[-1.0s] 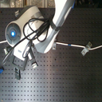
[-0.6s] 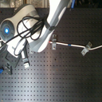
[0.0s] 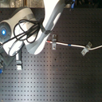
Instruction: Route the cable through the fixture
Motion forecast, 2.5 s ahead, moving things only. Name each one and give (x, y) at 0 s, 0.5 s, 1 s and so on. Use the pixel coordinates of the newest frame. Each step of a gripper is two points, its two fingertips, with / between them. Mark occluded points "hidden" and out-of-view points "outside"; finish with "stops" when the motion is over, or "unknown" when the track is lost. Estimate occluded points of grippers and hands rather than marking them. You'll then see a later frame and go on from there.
robot's right gripper: (25, 42)/(26, 42) (26, 47)/(27, 46) (27, 44)/(28, 44) (27, 42)/(27, 42) (28, 42)/(28, 42) (29, 41)/(29, 41)

